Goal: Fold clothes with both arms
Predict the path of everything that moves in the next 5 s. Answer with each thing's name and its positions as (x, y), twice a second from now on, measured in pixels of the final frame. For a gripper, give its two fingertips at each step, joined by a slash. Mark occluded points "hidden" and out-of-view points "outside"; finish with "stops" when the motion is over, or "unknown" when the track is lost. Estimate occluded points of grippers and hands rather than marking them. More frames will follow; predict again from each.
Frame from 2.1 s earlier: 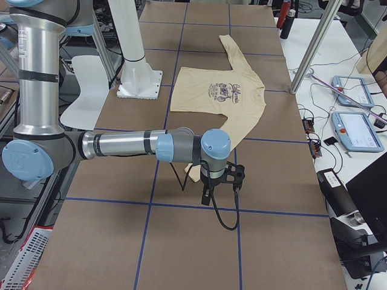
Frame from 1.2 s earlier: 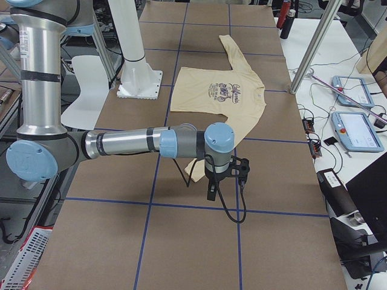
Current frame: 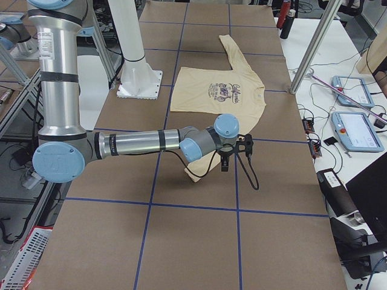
robot's right gripper: (224, 150)/(225, 168) (217, 144)/(216, 161) (205, 156)/(205, 172) (195, 160)/(195, 176) (195, 165)/(195, 180) (194, 166)/(194, 181) (192, 168)/(192, 183) (190, 171)/(190, 185) (190, 170)/(190, 184) (190, 171)/(191, 180) (191, 172)/(191, 173)

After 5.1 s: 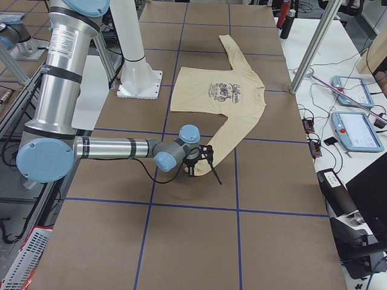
cream long-sleeve shirt: (223, 100) (223, 99) (224, 97) (224, 95) (224, 92) stops
robot's right gripper: (191, 171)/(191, 172) (196, 157)/(196, 157) (210, 133)/(210, 133) (232, 100)/(232, 100) (243, 73)/(243, 73) (246, 57)/(247, 58) (242, 66)/(242, 66) (242, 68)/(243, 69) (240, 68)/(240, 69) (237, 62)/(238, 66) (238, 55)/(239, 66)

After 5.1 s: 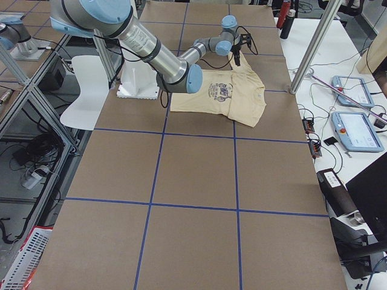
robot's left gripper: outside (231, 11)/(232, 16) (229, 23)/(229, 28) (225, 31)/(225, 36) (224, 34)/(224, 39) stops
robot's right gripper: (238, 55)/(239, 66) (238, 57)/(237, 67) (234, 70)/(234, 81) (231, 84)/(232, 95) stops

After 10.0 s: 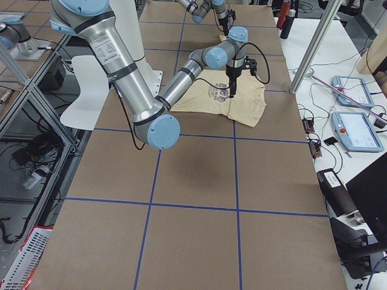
robot's left gripper: (227, 33)/(227, 39) (228, 35)/(228, 38) (229, 36)/(229, 37) (229, 36)/(229, 37) (231, 32)/(231, 32) (239, 31)/(239, 31) (239, 30)/(239, 30) (235, 45)/(235, 45) (243, 57)/(243, 57) (246, 62)/(246, 62) (239, 70)/(239, 70)
robot's right gripper: (230, 86)/(231, 97) (231, 86)/(231, 98) (231, 87)/(232, 99) (231, 88)/(232, 100) (232, 88)/(232, 101) (232, 89)/(232, 102) (232, 97)/(232, 110) (232, 102)/(232, 115) stops

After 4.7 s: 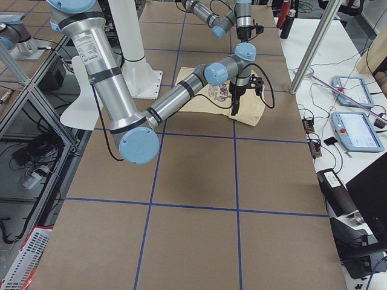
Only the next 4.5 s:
robot's left gripper: (245, 63)/(245, 63) (236, 76)/(236, 76) (234, 86)/(234, 86) (226, 92)/(226, 92) (222, 93)/(222, 94) (220, 89)/(222, 90) (214, 74)/(216, 75) (206, 57)/(208, 58) (204, 52)/(206, 52) (204, 52)/(206, 52)
robot's right gripper: (233, 101)/(233, 115) (233, 101)/(233, 115) (233, 101)/(233, 114) (233, 100)/(232, 114) (233, 100)/(233, 114) (233, 101)/(233, 114) (228, 97)/(227, 111) (213, 96)/(211, 110) (194, 90)/(191, 103) (183, 95)/(180, 108)

